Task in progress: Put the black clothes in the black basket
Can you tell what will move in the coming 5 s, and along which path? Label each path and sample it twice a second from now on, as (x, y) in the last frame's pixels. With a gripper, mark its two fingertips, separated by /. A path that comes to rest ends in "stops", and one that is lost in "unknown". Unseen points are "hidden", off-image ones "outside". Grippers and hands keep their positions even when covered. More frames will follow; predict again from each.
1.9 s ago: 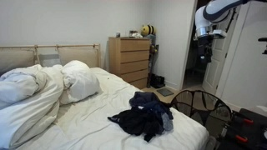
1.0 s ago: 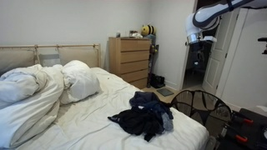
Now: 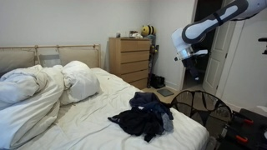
navy blue sock: (160, 108) (160, 108) (160, 108) (160, 108) (160, 108) (160, 108) (160, 109) (160, 109) (159, 105) (167, 87) (177, 67)
gripper: (196, 81)/(198, 83) (184, 83)/(185, 88) (174, 88)/(174, 94) (169, 96)/(168, 103) (164, 103)/(164, 110) (164, 104)/(163, 112) (163, 106)/(162, 112) (162, 108)/(162, 110) (163, 104)/(163, 104) (168, 82)/(168, 82) (181, 62)/(181, 62)

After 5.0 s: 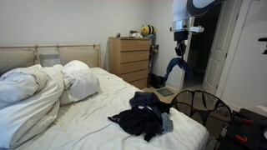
navy blue sock: (177, 67) (202, 62) (220, 56) (227, 52) (220, 55) (210, 93) hidden hidden hidden hidden hidden
gripper: (181, 62)/(181, 62) (203, 56)/(203, 56) (221, 48)/(220, 49) (230, 46)/(229, 46) (223, 50)/(222, 50) (221, 52)/(219, 54) (220, 51)/(215, 54) (210, 56)/(208, 58) (201, 68)/(204, 70) (194, 81)/(199, 83) (182, 95)/(184, 99)

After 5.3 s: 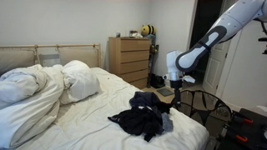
grey sock: (167, 123) (168, 123) (168, 123) (168, 123) (168, 119) (170, 104) (177, 89) (192, 79) (207, 71) (219, 66) (219, 64)
gripper: (178, 102)/(179, 106) (176, 112)/(176, 118) (170, 112)/(169, 120) (169, 115)/(168, 120) (167, 113)/(167, 114) (172, 98)/(172, 98) (176, 81)/(176, 81) (188, 70)/(188, 70) (207, 63)/(207, 63) (220, 58)/(220, 58) (220, 56)/(220, 56)

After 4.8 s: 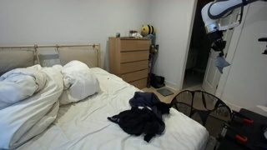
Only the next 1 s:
grey sock: (222, 63) (216, 65) hidden
gripper: (221, 56)/(221, 56) (218, 58)/(217, 58) (217, 58)/(215, 59)

